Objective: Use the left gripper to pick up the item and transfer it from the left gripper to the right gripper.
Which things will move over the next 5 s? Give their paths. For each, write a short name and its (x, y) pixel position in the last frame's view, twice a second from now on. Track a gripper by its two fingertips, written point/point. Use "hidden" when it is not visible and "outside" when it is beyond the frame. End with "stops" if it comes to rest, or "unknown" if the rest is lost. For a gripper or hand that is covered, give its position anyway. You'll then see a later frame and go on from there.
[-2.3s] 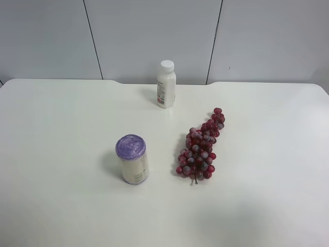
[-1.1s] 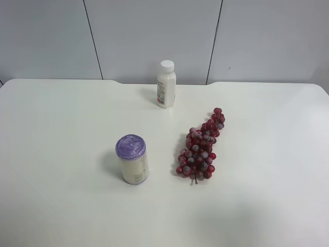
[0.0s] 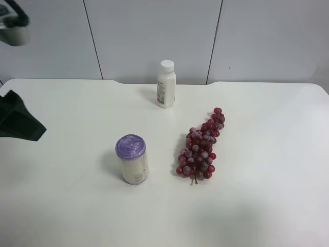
cream roll with purple ends: (133, 160) (133, 160) (133, 160) (133, 160) (133, 160) (133, 160) (133, 158) (134, 156) (135, 154) (146, 151) (161, 148)
left gripper: (43, 135)/(35, 129) (87, 152)/(75, 144) (119, 153)/(107, 143) (139, 164)/(122, 147) (149, 168)/(126, 148) (149, 167)/(126, 148) (148, 163)/(126, 146) (148, 160)/(126, 144) (148, 156)/(127, 141) (158, 150)/(138, 135) (171, 143)/(152, 128)

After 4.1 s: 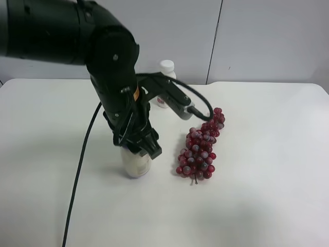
cream roll with purple ends: (135, 153) (150, 150) (165, 147) (161, 141) (156, 129) (154, 121) (161, 117) (170, 112) (179, 108) (182, 107) (182, 107)
left gripper: (148, 155)/(127, 140) (161, 148)/(141, 133) (175, 141)/(155, 126) (168, 130)/(149, 116) (158, 113)/(139, 105) (154, 103)/(134, 99) (160, 97)/(138, 95) (169, 89)/(146, 92) (179, 82)/(153, 88) (181, 80)/(155, 87) (182, 79)/(154, 87)
right gripper: outside outside outside outside (321, 146)/(328, 109) (266, 140)/(290, 99) (225, 140)/(256, 96) (200, 143)/(231, 97) (174, 147)/(206, 98) (172, 135)/(195, 105) (171, 135)/(195, 105)

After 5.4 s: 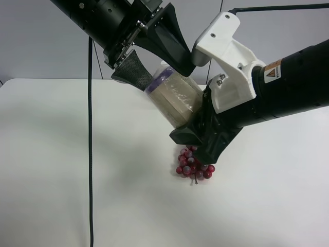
cream roll with purple ends: (182, 106) (182, 106) (182, 105) (181, 105) (181, 105) (181, 105) (181, 105) (194, 108) (230, 116) (265, 124) (268, 137)
left gripper: (190, 73)/(151, 88) (126, 43)/(100, 56) (62, 12)/(50, 25) outside outside outside outside outside outside outside outside
right gripper: (171, 136)/(195, 105) (171, 136)/(195, 105) (171, 136)/(195, 105) (171, 136)/(195, 105) (171, 136)/(195, 105) (171, 136)/(195, 105) (171, 136)/(195, 105) (182, 137)/(208, 108) (215, 140)/(241, 113) (247, 143)/(275, 119) (252, 153)/(278, 133)

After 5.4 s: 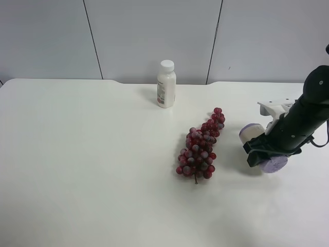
cream roll with purple ends: (263, 148) (261, 154) stops
right gripper: (250, 163)/(275, 146) (244, 163)/(278, 153) (243, 162)/(280, 156) (267, 138)/(311, 130) outside outside outside outside outside outside outside

